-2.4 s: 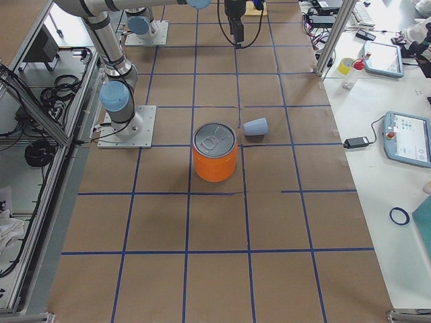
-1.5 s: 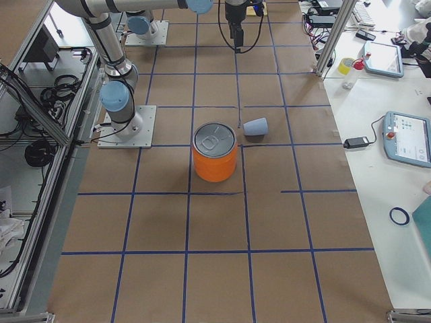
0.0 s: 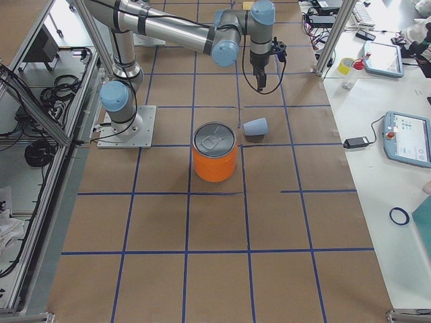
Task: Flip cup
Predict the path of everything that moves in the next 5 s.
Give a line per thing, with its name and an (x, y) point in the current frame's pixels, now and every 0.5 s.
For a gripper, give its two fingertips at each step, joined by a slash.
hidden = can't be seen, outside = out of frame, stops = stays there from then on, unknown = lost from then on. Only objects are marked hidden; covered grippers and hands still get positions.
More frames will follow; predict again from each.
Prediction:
light blue cup: (255, 127) (255, 127) (255, 127) (255, 127) (255, 127) (255, 126) (255, 108) (252, 86) (248, 65) (245, 63) (241, 62)
robot's right gripper: (257, 79)/(261, 94) (258, 107)/(262, 121) (258, 119)/(262, 133) (258, 122)/(262, 136) (258, 125)/(261, 136) (258, 128)/(259, 132) (261, 111)/(262, 115) (254, 84)/(257, 86) (247, 66)/(251, 66) (240, 63)/(244, 62) (238, 63)/(242, 62)

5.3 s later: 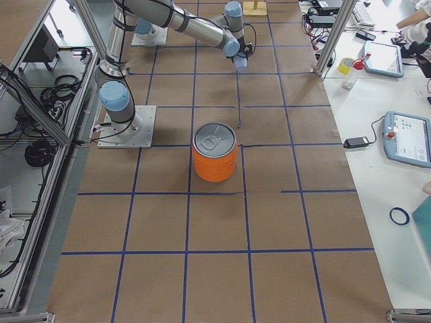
robot's left gripper: outside outside outside outside outside outside (238, 6)/(240, 10) (244, 31)/(246, 34) (245, 48)/(247, 50) (243, 53)/(245, 55) (242, 57)/(243, 57)
robot's right gripper: (238, 64)/(242, 64) (239, 61)/(243, 61) (237, 63)/(241, 62) (234, 63)/(243, 61) (233, 60)/(244, 59) (232, 54)/(243, 53) (236, 49)/(248, 51) (239, 46)/(251, 51) (235, 44)/(247, 55) (234, 40)/(245, 52) (236, 36)/(243, 49)

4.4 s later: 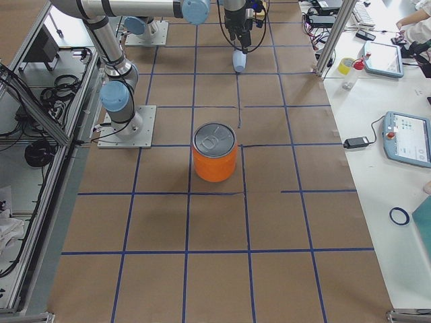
light blue cup: (239, 61) (239, 61) (247, 46) (256, 30) (265, 15) (265, 15) (262, 19) (260, 22) (259, 24) stops
robot's left gripper: (243, 53)/(245, 55) (242, 57)/(243, 57) (250, 49)/(250, 49) (259, 33)/(259, 34) (266, 17)/(266, 17) (269, 18)/(268, 19) (265, 22)/(265, 23) (261, 25)/(261, 26) (260, 26)/(260, 27) (260, 25)/(260, 28) (258, 12)/(256, 21)
robot's right gripper: (234, 41)/(245, 52) (235, 37)/(243, 49) (241, 34)/(244, 48) (241, 35)/(243, 49) (240, 36)/(242, 49) (238, 35)/(241, 49) (237, 35)/(242, 48) stops

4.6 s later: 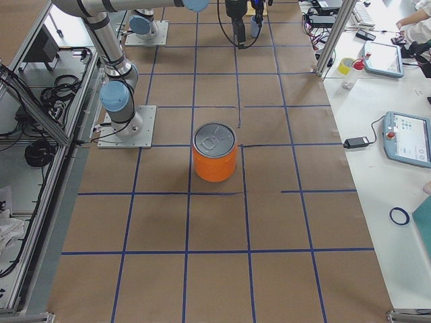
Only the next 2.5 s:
robot's left gripper: (261, 24)/(260, 28) (257, 9)/(255, 19) outside outside outside outside

